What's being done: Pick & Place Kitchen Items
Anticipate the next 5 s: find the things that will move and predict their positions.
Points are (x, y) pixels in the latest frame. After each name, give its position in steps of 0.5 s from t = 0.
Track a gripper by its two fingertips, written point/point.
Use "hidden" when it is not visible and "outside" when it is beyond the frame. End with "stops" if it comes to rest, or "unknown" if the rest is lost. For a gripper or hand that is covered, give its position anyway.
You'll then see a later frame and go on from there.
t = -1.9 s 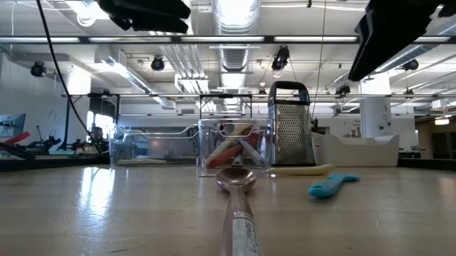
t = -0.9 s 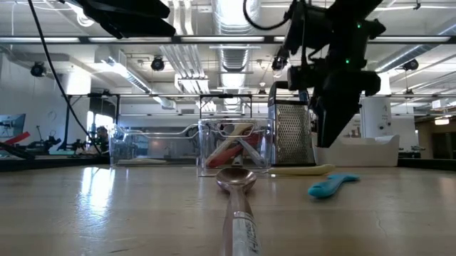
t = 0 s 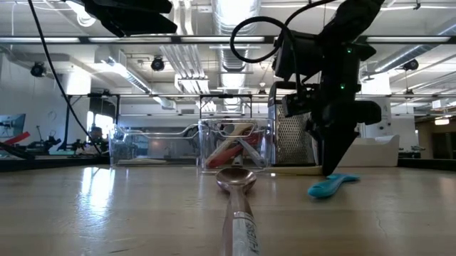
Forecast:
yellow-handled knife: (293, 170) (298, 149) (286, 80) hidden hidden hidden hidden hidden (212, 10) (184, 47) (163, 94)
robot's left gripper: (176, 28)/(171, 9) (175, 31)/(170, 11) (175, 32)/(171, 11) (181, 12)/outside outside outside outside outside outside (186, 57)/(187, 57) (165, 99)/(166, 100)
robot's right gripper: (326, 181)/(324, 180) (331, 153)/(329, 153) (321, 95)/(320, 97) outside/(287, 2) outside outside outside outside outside/(266, 10) (281, 14)/(273, 43) (277, 10)/(270, 36)

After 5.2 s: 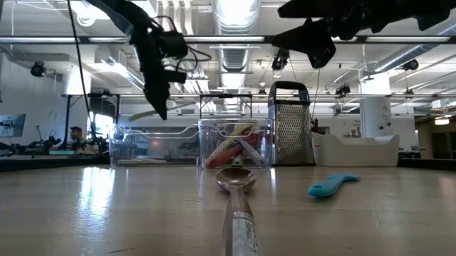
yellow-handled knife: (161, 111) (158, 138) (158, 148) (156, 153) (154, 159) stops
robot's left gripper: (164, 116)/(165, 116) (156, 144)/(156, 145) (155, 158)/(155, 159) (153, 151)/(153, 156) (145, 89)/(149, 95) (163, 34)/(167, 22) (145, 49)/(145, 30) (145, 51)/(142, 30) (146, 64)/(143, 44) (146, 64)/(143, 45) (147, 66)/(146, 47)
robot's right gripper: (278, 14)/(270, 41) (281, 26)/(275, 52) (281, 26)/(275, 51) (281, 28)/(275, 53) (282, 30)/(276, 54) (270, 37)/(273, 58) (268, 30)/(276, 49) (353, 97)/(347, 100) (362, 130)/(347, 130) (353, 149)/(330, 148) (362, 195)/(330, 188)

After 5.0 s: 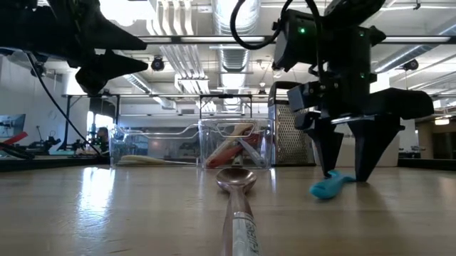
blue silicone spoon: (332, 184) (308, 176) (299, 169) (317, 127) (335, 86) (345, 73) (341, 104) (342, 131) (342, 141) stops
dark wooden spoon: (239, 212) (239, 212) (187, 189) stops
robot's left gripper: (147, 66)/(146, 47) (147, 67)/(148, 49) (147, 68)/(148, 51) (147, 73)/(148, 55) (151, 66)/(152, 47) (155, 53)/(156, 35) (159, 42)/(160, 24) (158, 49)/(158, 31) stops
robot's right gripper: (362, 195)/(330, 188) (350, 190)/(335, 187) (354, 182)/(353, 182) (339, 83)/(338, 84) (345, 54)/(345, 55) (364, 85)/(364, 85) (362, 116)/(362, 116) (360, 140)/(360, 140) (361, 151)/(361, 150) (359, 150)/(362, 146) (352, 131)/(359, 128)

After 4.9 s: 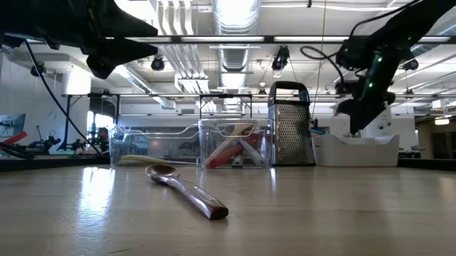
dark wooden spoon: (187, 189) (187, 189) (187, 189) (187, 189) (187, 189) (187, 189) (185, 190) (198, 180) (189, 148) (210, 96) (218, 101)
robot's left gripper: (158, 51)/(158, 34) (158, 51)/(158, 34) (162, 47)/(162, 34) (186, 50)/(172, 49) (188, 127)/(162, 133) (187, 161)/(157, 170) (179, 184)/(157, 191) (173, 189)/(168, 190) (168, 150)/(164, 150) (202, 93)/(200, 95) (219, 70)/(217, 70)
robot's right gripper: (351, 135)/(359, 131) (343, 97)/(349, 99) (336, 55)/(335, 64) (332, 47)/(330, 55) (329, 57)/(327, 65) (327, 65)/(326, 72) stops

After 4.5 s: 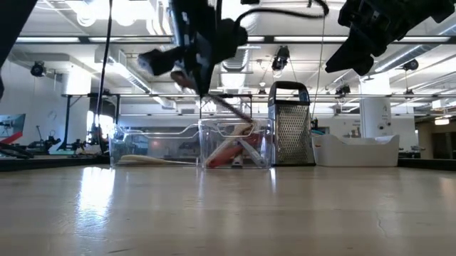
dark wooden spoon: (210, 96) (218, 101) (225, 105) (231, 112) (233, 125) (235, 137) (237, 142) (237, 145) stops
robot's left gripper: (202, 93)/(200, 95) (219, 70)/(217, 70) (220, 83)/(218, 84) (229, 109)/(227, 109) (230, 125)/(228, 125) (235, 131)/(233, 132) (235, 139)/(229, 139) (243, 127)/(234, 129) (256, 73)/(249, 78) (241, 11)/(241, 11) (161, 23)/(161, 23)
robot's right gripper: (327, 66)/(326, 71) (327, 67)/(326, 71) (325, 69)/(324, 74) (324, 70)/(323, 74) (325, 72)/(324, 76) (325, 72)/(324, 77) (325, 73)/(324, 76) (325, 72)/(324, 76) (324, 65)/(323, 67) (337, 39)/(337, 40) (367, 29)/(367, 29)

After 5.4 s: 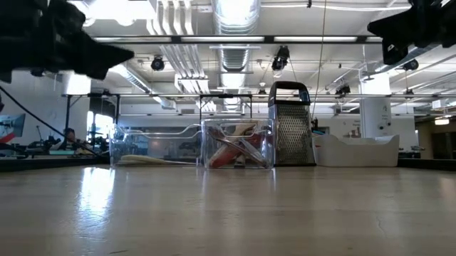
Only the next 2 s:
robot's left gripper: (136, 50)/(136, 50) (113, 125)/(112, 125) (116, 84)/(116, 83) (116, 71)/(115, 71) (116, 70)/(115, 70)
robot's right gripper: (368, 28)/(368, 28) (362, 41)/(362, 41) (362, 75)/(362, 75) (362, 59)/(362, 60) (362, 63)/(361, 63)

